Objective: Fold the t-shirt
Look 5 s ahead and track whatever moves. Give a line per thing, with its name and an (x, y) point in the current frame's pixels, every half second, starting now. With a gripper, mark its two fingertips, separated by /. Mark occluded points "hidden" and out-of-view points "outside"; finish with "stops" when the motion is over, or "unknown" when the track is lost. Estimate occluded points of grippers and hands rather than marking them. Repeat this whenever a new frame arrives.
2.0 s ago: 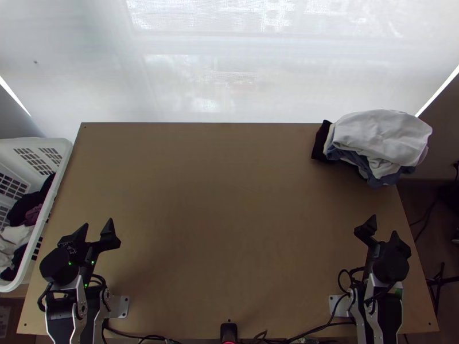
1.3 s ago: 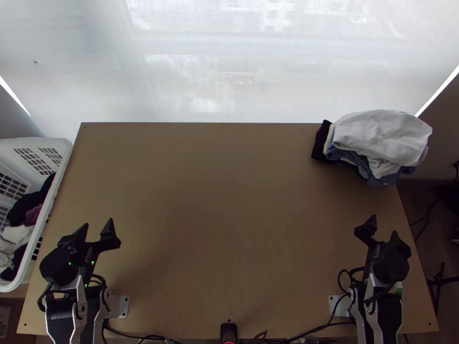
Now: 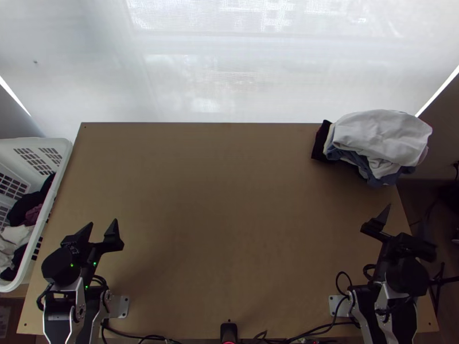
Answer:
white printed t-shirt: (11, 244) hidden hidden hidden hidden (11, 244) (10, 243) (15, 217) (44, 158) (132, 170) (194, 200)
robot's left gripper: (94, 223)/(119, 220) (58, 213)/(85, 200) (11, 195)/(43, 181) outside/(16, 185) outside/(12, 205) (14, 239)/(31, 224) (22, 231)/(25, 229) outside outside (128, 134)/(128, 134) (236, 182)/(236, 182)
robot's right gripper: (386, 202)/(420, 215) (373, 190)/(410, 194) (356, 179)/(391, 179) (349, 171)/(383, 171) (343, 171)/(377, 168) (340, 183)/(372, 177) (338, 194)/(369, 187) (339, 195)/(369, 188) (341, 189)/(373, 182) (343, 196)/(376, 190) (355, 196)/(389, 192)

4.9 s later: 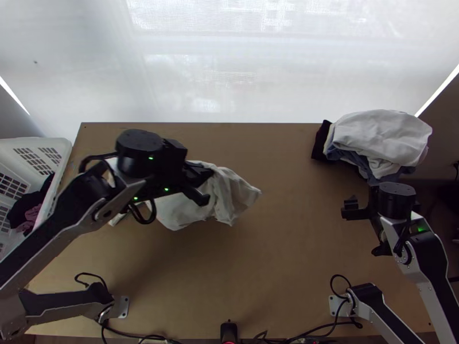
white printed t-shirt: (188, 195) (219, 221) (221, 224) (221, 224) (221, 224) (221, 224) (221, 224) (221, 223) (235, 219) (263, 206) (279, 197)
robot's left gripper: (216, 173)/(216, 173) (285, 227)/(290, 235) (250, 202)/(266, 231) (160, 161)/(183, 176) (84, 182)/(113, 184) (70, 216)/(99, 210) (71, 230)/(99, 223) (72, 235)/(101, 228) (76, 231)/(104, 225) (93, 219)/(119, 216) (119, 207)/(142, 210)
robot's right gripper: (352, 195)/(386, 192) (368, 198)/(403, 198) (364, 199)/(399, 198) (318, 192)/(348, 181) (243, 192)/(264, 170) (183, 221)/(196, 195) (168, 240)/(177, 215) (169, 227)/(169, 226) (175, 195)/(175, 195) (269, 116)/(269, 116) (326, 120)/(327, 119)

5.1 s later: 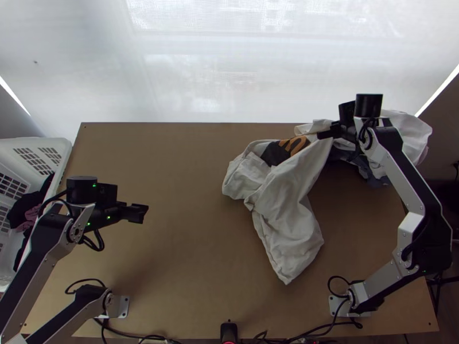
white printed t-shirt: (280, 196) (283, 195) (283, 195) (283, 195) (273, 193) (241, 185) (212, 178) (209, 179) (207, 181) stops
robot's left gripper: (125, 206)/(148, 209) (173, 190)/(193, 200) (211, 183)/(229, 195) (229, 184)/(231, 185) (221, 175)/(221, 175) (187, 149)/(187, 149) (158, 137)/(158, 137) (154, 152)/(154, 152) (152, 155)/(153, 155) (149, 164)/(149, 164) (149, 164)/(149, 164)
robot's right gripper: (334, 122)/(334, 122) (338, 133)/(367, 131) (325, 167)/(354, 160) (320, 183)/(348, 174) (317, 184)/(345, 174) (310, 179)/(338, 168) (296, 175)/(323, 162) (258, 176)/(281, 159) (188, 183)/(204, 162) (155, 194)/(167, 170) (161, 190)/(171, 170)

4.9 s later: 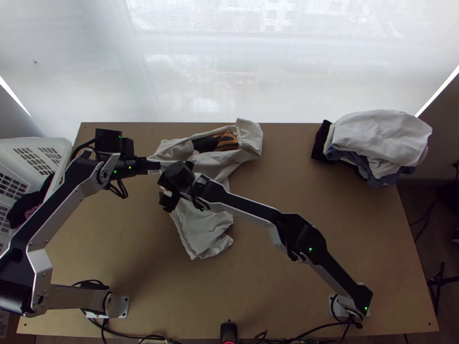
white printed t-shirt: (205, 181) (206, 180) (205, 177) (209, 174) (219, 178) (227, 188) (231, 192) (232, 193) (232, 193) (232, 193) (227, 193)
robot's left gripper: (149, 165)/(149, 165) (149, 162)/(149, 162) (144, 163)/(144, 163) (137, 165)/(137, 165) (128, 170)/(128, 170) (139, 197)/(140, 197) (141, 205)/(143, 205) (161, 186)/(179, 190) (208, 209)/(224, 221) (227, 224)/(236, 235) (212, 228)/(212, 228)
robot's right gripper: (158, 192)/(169, 170) (171, 177)/(171, 176) (185, 152)/(186, 151) (244, 136)/(245, 135) (293, 161)/(295, 160) (303, 199)/(304, 198) (312, 217)/(317, 213) (306, 207)/(330, 192) (305, 196)/(330, 182) (307, 194)/(332, 180) (304, 190)/(329, 175)

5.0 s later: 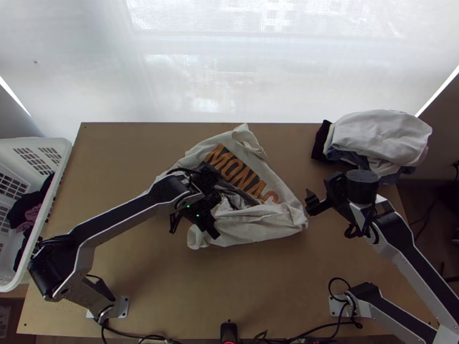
white printed t-shirt: (227, 193) (209, 192) (183, 195) (175, 197) stops
robot's left gripper: (212, 228)/(212, 228) (166, 216)/(166, 216) (116, 202)/(116, 202) (106, 202)/(106, 202) (100, 195)/(120, 201) (111, 192)/(130, 200) (128, 201)/(147, 211) (163, 227)/(176, 244) (172, 242)/(183, 260) (172, 244)/(184, 261) (176, 249)/(178, 251)
robot's right gripper: (304, 190)/(329, 175) (290, 179)/(315, 163) (256, 165)/(277, 147) (221, 176)/(238, 159) (217, 186)/(234, 169) (223, 188)/(239, 173) (230, 176)/(234, 172) (235, 170)/(235, 169) (240, 168)/(240, 168) stops

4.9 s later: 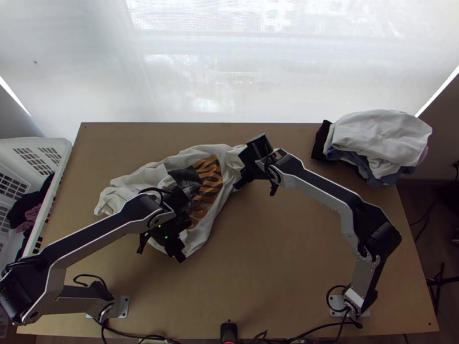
white printed t-shirt: (176, 198) (178, 194) (196, 179) (205, 156) (210, 138) (213, 158) (221, 198) (231, 226) (229, 214) (220, 203) (215, 196)
robot's left gripper: (175, 247)/(179, 254) (174, 240)/(175, 240) (144, 187)/(144, 188) (89, 133)/(90, 133) (5, 82)/(6, 82) outside outside (27, 173)/(28, 173) (102, 176)/(102, 176) (125, 143)/(125, 143) (133, 128)/(133, 128)
robot's right gripper: (241, 170)/(242, 170) (248, 165)/(248, 165) (281, 134)/(281, 134) (327, 107)/(327, 107) (398, 80)/(399, 80) outside outside (441, 152)/(442, 152) (341, 125)/(342, 124) (303, 109)/(303, 109) (286, 102)/(286, 102)

